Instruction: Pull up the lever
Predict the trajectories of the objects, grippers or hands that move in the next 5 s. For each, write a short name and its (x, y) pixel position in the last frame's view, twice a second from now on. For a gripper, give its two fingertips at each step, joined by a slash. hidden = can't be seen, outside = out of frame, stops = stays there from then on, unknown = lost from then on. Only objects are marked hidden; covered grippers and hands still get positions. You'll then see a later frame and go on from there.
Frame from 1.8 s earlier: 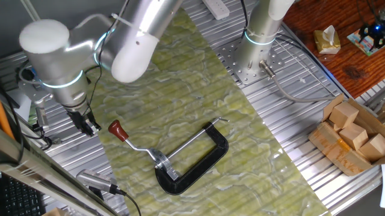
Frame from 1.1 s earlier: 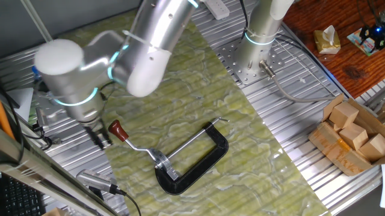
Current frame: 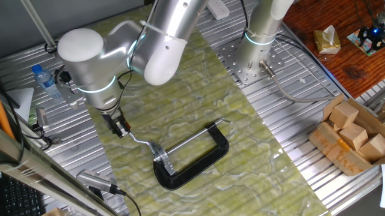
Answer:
metal lever with red handle: (145, 143) (145, 140) (145, 137) (145, 134) stops
gripper: (122, 137)/(128, 134) (126, 135)/(132, 131) (130, 134)/(136, 130) (133, 132)/(140, 128) (130, 130)/(136, 126) (113, 123)/(119, 117) (103, 109)/(107, 102) (105, 104)/(108, 97) (112, 105)/(114, 100) (115, 105)/(117, 101) (116, 105)/(118, 101)

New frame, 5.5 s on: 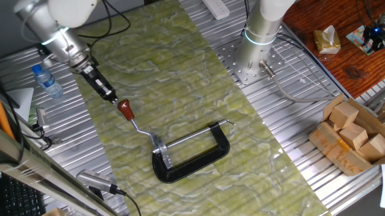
gripper: (117, 106)/(119, 101) (114, 108)/(114, 105) (114, 106)/(113, 104) (114, 104)/(112, 104) (116, 106)/(116, 105) (118, 107)/(119, 105) (120, 109)/(122, 106) (123, 110)/(124, 107) stops

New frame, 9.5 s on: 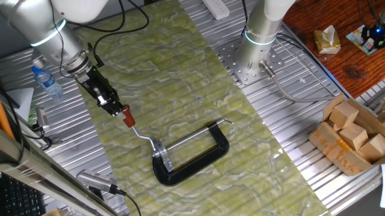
gripper: (123, 118)/(128, 113) (125, 119)/(129, 114) (124, 121)/(128, 115) (125, 121)/(129, 116) (126, 122)/(130, 117) (127, 124)/(131, 118) (126, 127)/(131, 121) (127, 126)/(131, 121) stops

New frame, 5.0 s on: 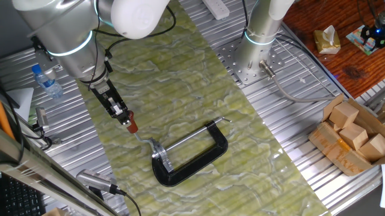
gripper: (129, 125)/(132, 121) (130, 127)/(133, 122) (130, 128)/(133, 123) (131, 130)/(134, 124) (131, 132)/(134, 126) (131, 135)/(135, 129) (133, 137)/(137, 131) stops

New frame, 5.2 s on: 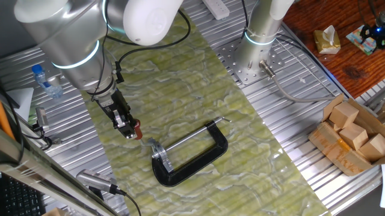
gripper: (134, 139)/(138, 133) (134, 137)/(138, 132) (134, 136)/(138, 131) (134, 136)/(138, 131) (134, 136)/(138, 131) (135, 138)/(139, 132) (134, 138)/(137, 132) (131, 136)/(135, 130) (128, 133)/(132, 128) (124, 126)/(127, 121) (121, 119)/(123, 115)

